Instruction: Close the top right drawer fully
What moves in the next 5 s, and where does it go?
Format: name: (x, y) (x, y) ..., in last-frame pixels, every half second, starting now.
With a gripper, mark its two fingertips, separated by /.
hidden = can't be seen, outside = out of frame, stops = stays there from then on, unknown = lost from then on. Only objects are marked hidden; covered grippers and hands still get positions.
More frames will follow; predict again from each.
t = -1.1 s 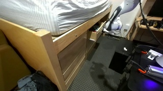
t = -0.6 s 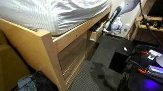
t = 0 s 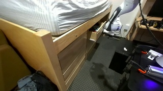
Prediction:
wooden drawer: (97, 32) (96, 32) (94, 31) stops
gripper: (108, 38)/(103, 35) (102, 34)/(98, 31) (97, 32)/(93, 29) (98, 34)/(93, 31) (99, 35)/(94, 32) (102, 36)/(99, 33) (102, 32)/(100, 28) (99, 32)/(97, 28) (100, 31)/(97, 27) (100, 31)/(97, 27) (93, 33)/(90, 29)

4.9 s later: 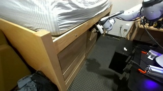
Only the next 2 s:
wooden drawer: (93, 31) (93, 31) (94, 31) (96, 31) (97, 32)
gripper: (94, 33)/(91, 28) (93, 33)/(90, 29) (98, 34)/(95, 31) (101, 34)/(97, 31) (99, 32)/(96, 29)

